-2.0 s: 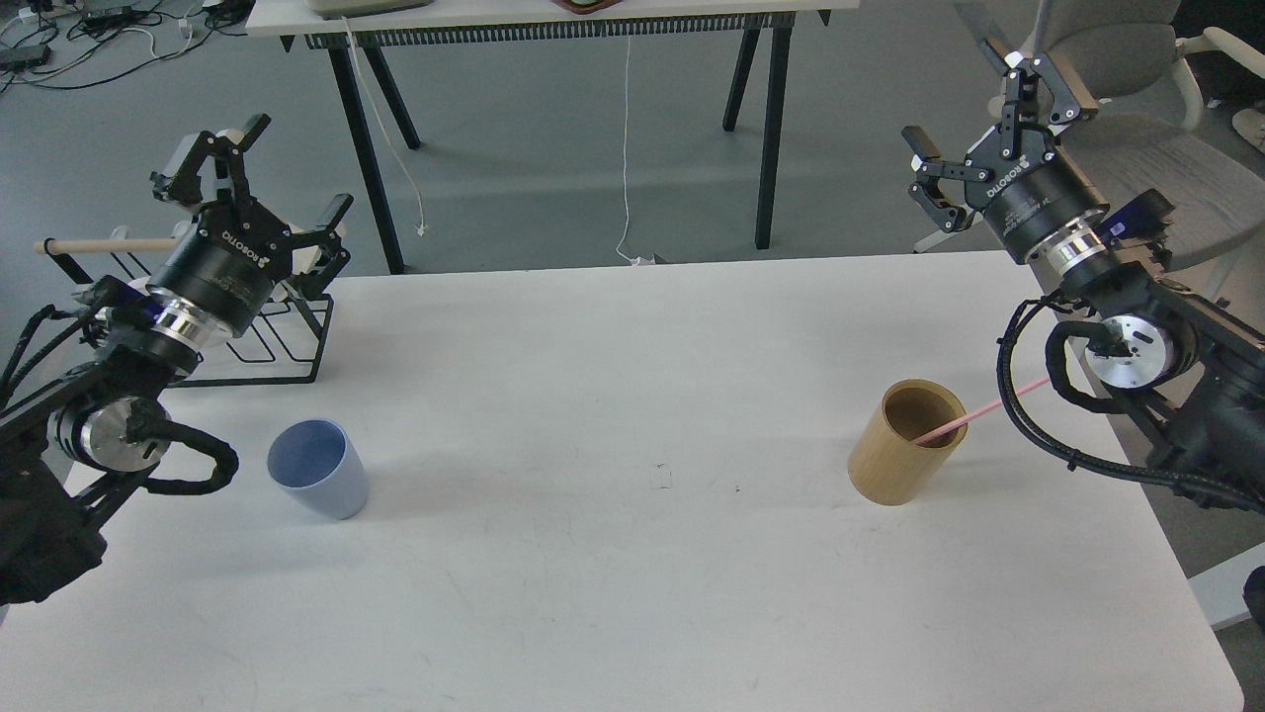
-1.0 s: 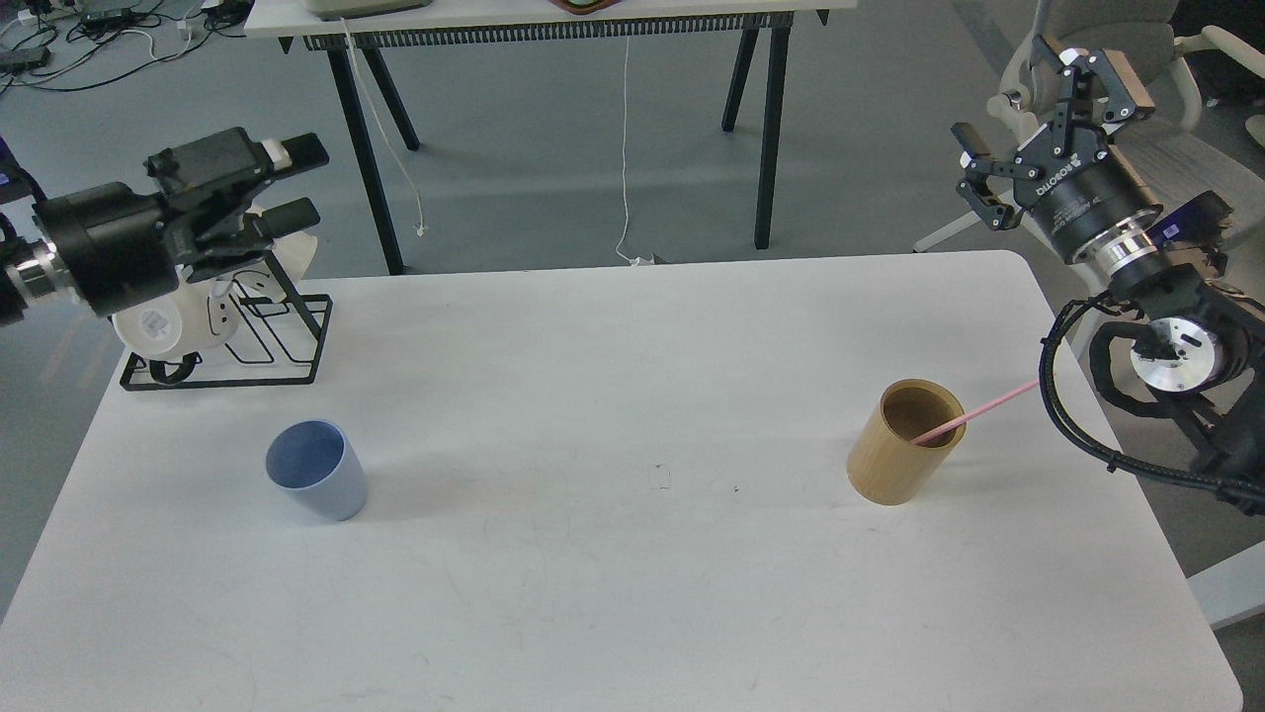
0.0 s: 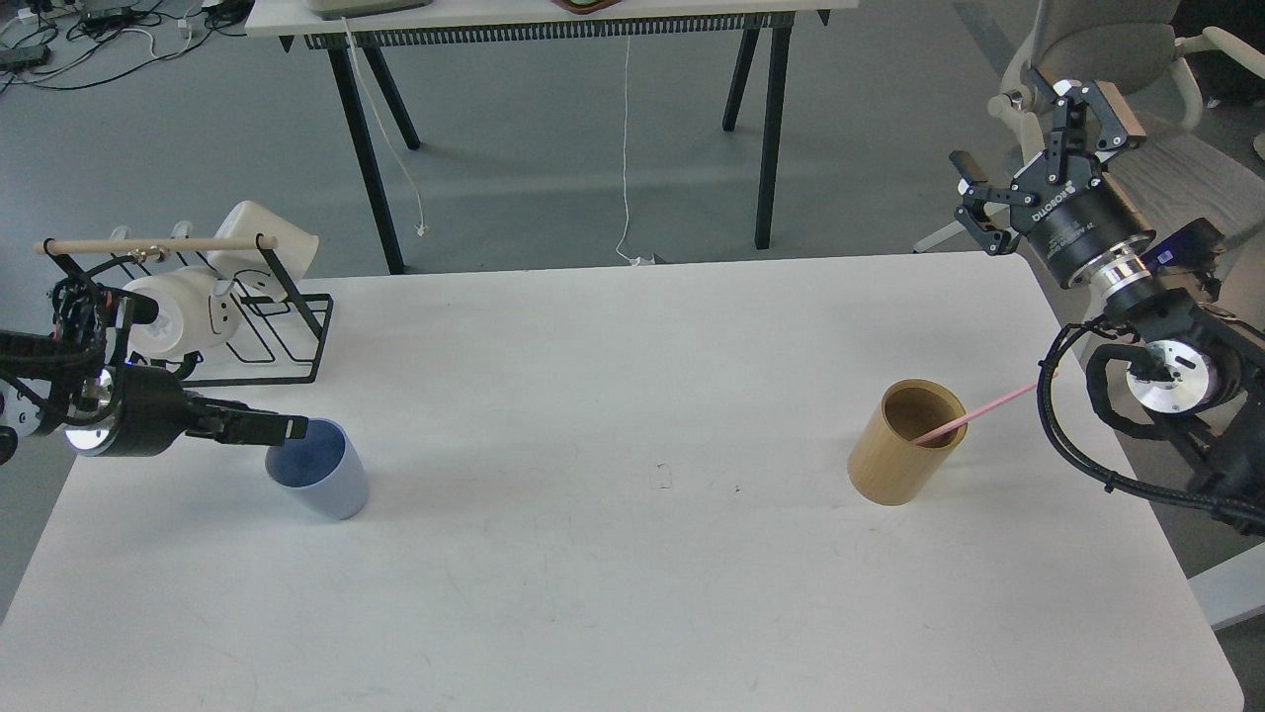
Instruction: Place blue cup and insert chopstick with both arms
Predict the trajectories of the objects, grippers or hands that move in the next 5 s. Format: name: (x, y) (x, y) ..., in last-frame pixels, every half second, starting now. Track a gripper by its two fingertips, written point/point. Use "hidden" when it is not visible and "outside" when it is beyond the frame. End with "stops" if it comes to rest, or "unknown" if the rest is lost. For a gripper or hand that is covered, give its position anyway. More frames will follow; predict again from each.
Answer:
blue cup: (318, 469) (318, 469) (403, 409) (488, 349) (576, 325) (598, 377) (621, 417) (634, 423) (642, 429) stops
robot's left gripper: (298, 424)/(236, 410) (298, 453)/(254, 443) (280, 446)/(279, 445) (363, 349)/(363, 349) (553, 301)/(553, 301) (573, 351)/(573, 351) (612, 392)/(612, 392) (627, 397)/(622, 390) (642, 396)/(617, 370) (642, 202)/(594, 220) outside/(317, 75)
robot's right gripper: (1031, 71)/(957, 148) (1032, 73)/(959, 150) (1032, 81)/(960, 158) (1101, 47)/(1015, 123) outside/(1229, 43) outside outside outside outside outside/(1171, 92) outside/(1013, 81)

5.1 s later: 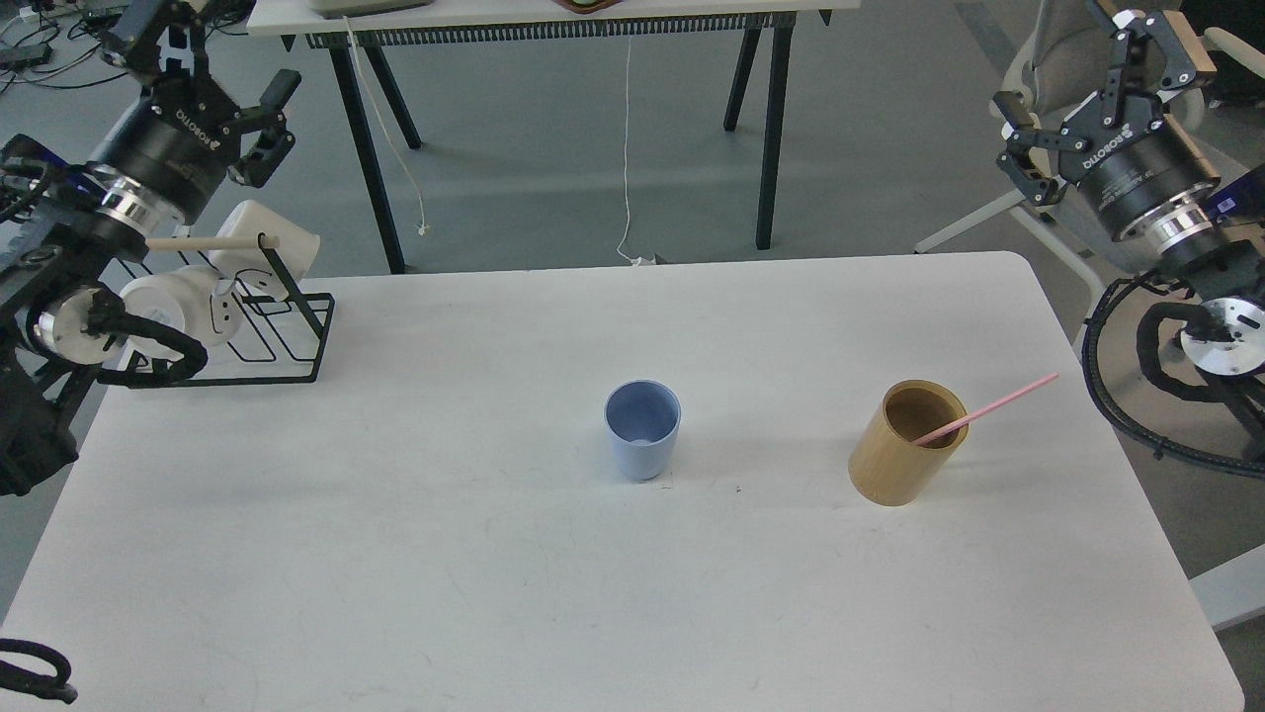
pink chopstick: (967, 417) (967, 417) (967, 417) (967, 417) (967, 417) (967, 417) (967, 419) (970, 420) (1036, 351) (1040, 193) (773, 281)
robot's left gripper: (217, 11)/(284, 93) (158, 77)/(234, 149) (191, 82)/(263, 154) (198, 96)/(269, 167) (207, 119)/(276, 189) (205, 135)/(273, 204) (204, 139)/(272, 207) (206, 149)/(272, 217) (213, 153)/(279, 220) (220, 163)/(285, 229) (222, 171)/(287, 237)
robot's right gripper: (1076, 8)/(992, 94) outside/(956, 72) (1079, 61)/(1083, 117) (1060, 295)/(1114, 290) (1002, 374)/(1033, 374) (985, 399)/(1006, 400) (976, 392)/(991, 393) (980, 387)/(984, 387) (1070, 306)/(1071, 306) (1085, 136)/(1085, 136) (774, 247)/(774, 247)

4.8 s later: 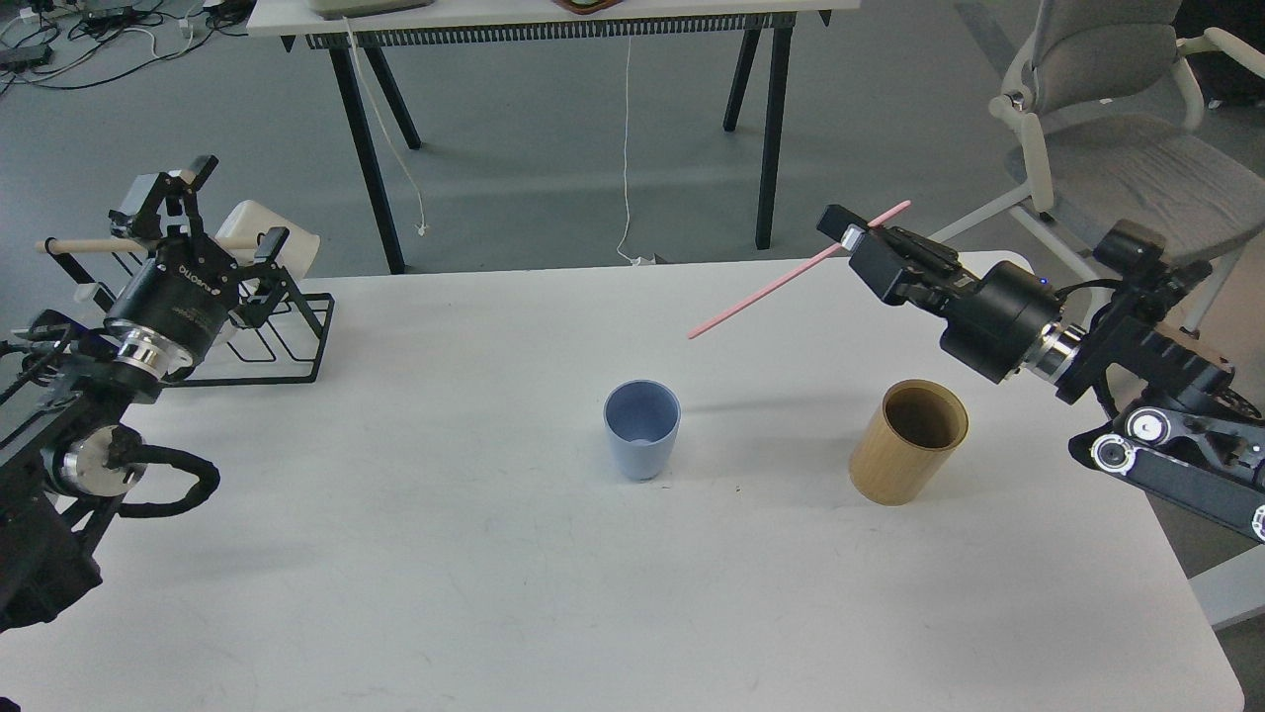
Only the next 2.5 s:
pink chopstick: (798, 269) (718, 306) (704, 322) (686, 380) (680, 400) (680, 400)
robot's left gripper: (221, 169)/(286, 235) (223, 178)/(287, 243) (222, 179)/(286, 244) (231, 180)/(294, 245) (235, 172)/(299, 237) (248, 146)/(315, 213)
robot's right gripper: (822, 218)/(822, 218) (727, 254)/(727, 253) (707, 275)/(708, 275) (661, 320)/(696, 297) (693, 151)/(736, 156) (932, 111)/(876, 196)

